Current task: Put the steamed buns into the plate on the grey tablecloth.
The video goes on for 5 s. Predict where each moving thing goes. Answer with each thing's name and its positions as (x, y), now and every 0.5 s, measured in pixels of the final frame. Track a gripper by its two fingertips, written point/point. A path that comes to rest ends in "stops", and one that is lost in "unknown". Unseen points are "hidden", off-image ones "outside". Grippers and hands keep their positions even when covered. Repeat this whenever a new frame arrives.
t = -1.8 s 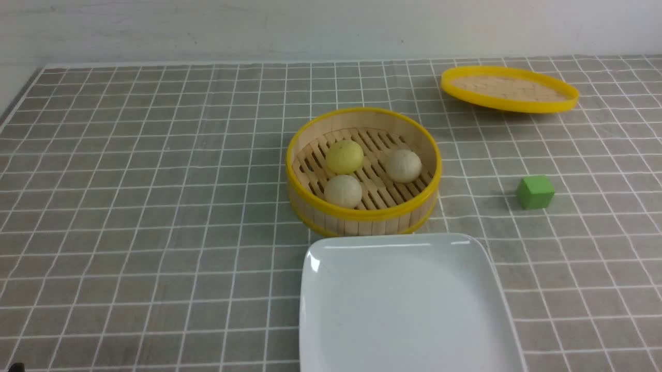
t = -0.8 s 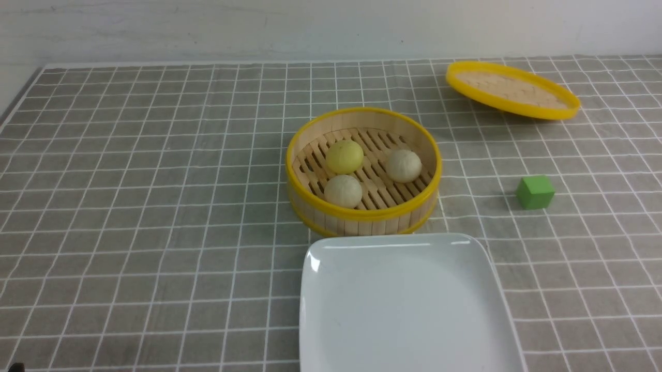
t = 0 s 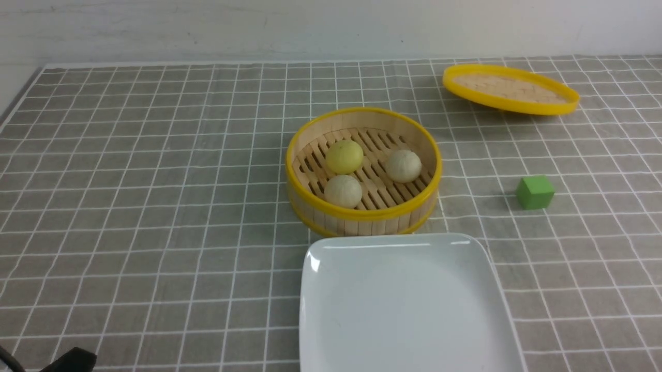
beige steamed bun: (402, 165) (402, 165) (402, 165) (402, 165) (405, 164) (418, 157) (429, 202) (440, 259) (450, 316) stops
robot's left gripper: outside/(80, 356) (32, 327)/(36, 321) outside outside outside/(83, 367) outside/(84, 362) (51, 351)/(85, 332) (50, 347)/(82, 331) (142, 266)/(142, 266) (319, 175)/(336, 172) (341, 188)/(372, 188)
robot's right gripper: outside outside (658, 285)/(659, 285) (444, 173)/(458, 174) (400, 132)/(416, 126) (404, 149)/(406, 148) (461, 159)/(464, 159) (418, 289)/(436, 285) (498, 222)/(498, 222) (620, 344)/(620, 344) (613, 352)/(614, 351)

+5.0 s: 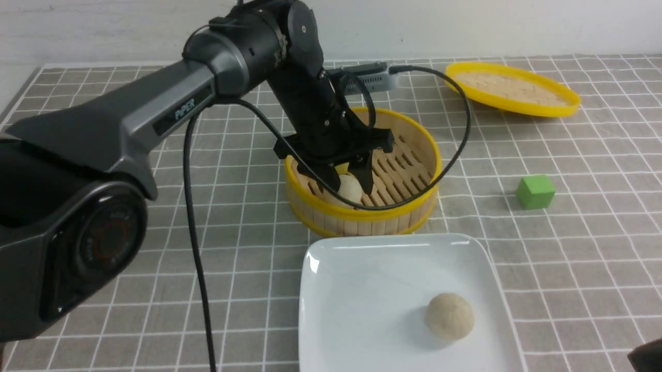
white steamed bun: (344, 190) (322, 177) (300, 163) (323, 216) (357, 286) (375, 326) stops
yellow steamed bun: (344, 157) (344, 157) (344, 157) hidden hidden hidden (344, 157) (344, 157) (344, 157) (342, 120) (349, 236)
robot's left gripper: (341, 188)/(372, 188) (332, 191)/(337, 192) (298, 113)/(301, 113) (357, 302)/(359, 303) (351, 307)/(381, 317) (326, 241)/(375, 259) (316, 191)/(317, 191) (338, 134)/(357, 135) (329, 156)/(363, 161) (342, 116)/(344, 116) (350, 233)/(352, 233)
robot's right gripper: (613, 352)/(614, 351) (604, 339)/(606, 338) (626, 337)/(627, 336) outside outside outside outside outside outside outside outside

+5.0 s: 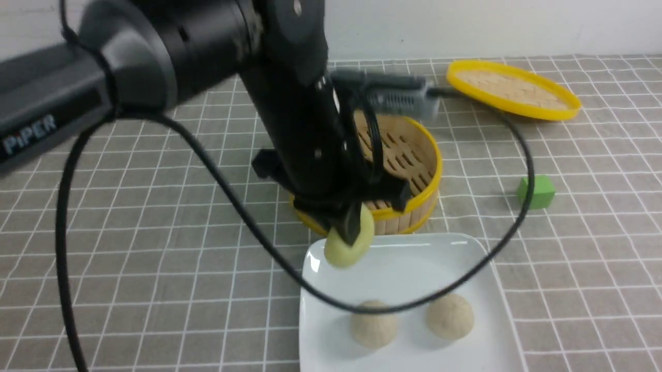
yellow steamed bun: (349, 236) (369, 263) (386, 285) stops
robot's left gripper: (350, 233)/(352, 233) (383, 276)/(395, 280) (370, 266)/(410, 280) (357, 211)/(401, 227) (358, 216)/(381, 225) (348, 206)/(348, 206) (346, 205)/(346, 205) (343, 199)/(344, 199) (240, 150)/(242, 151) (88, 184)/(91, 185) (71, 275)/(75, 276)

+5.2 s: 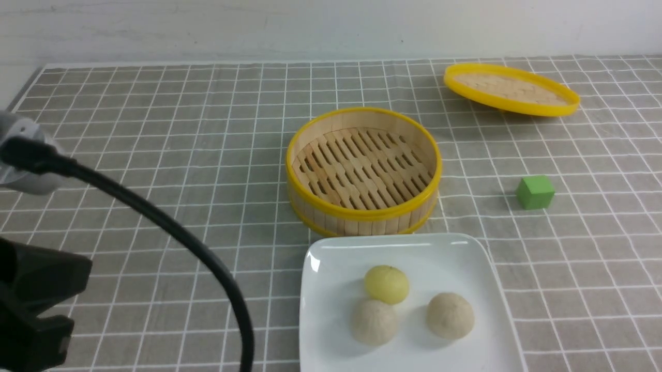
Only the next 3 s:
robot's left gripper: (80, 265)/(84, 267) (75, 248)/(79, 250) (22, 330)/(27, 331) (166, 286)/(167, 287) (153, 297)/(155, 298) (41, 369)/(45, 369) outside

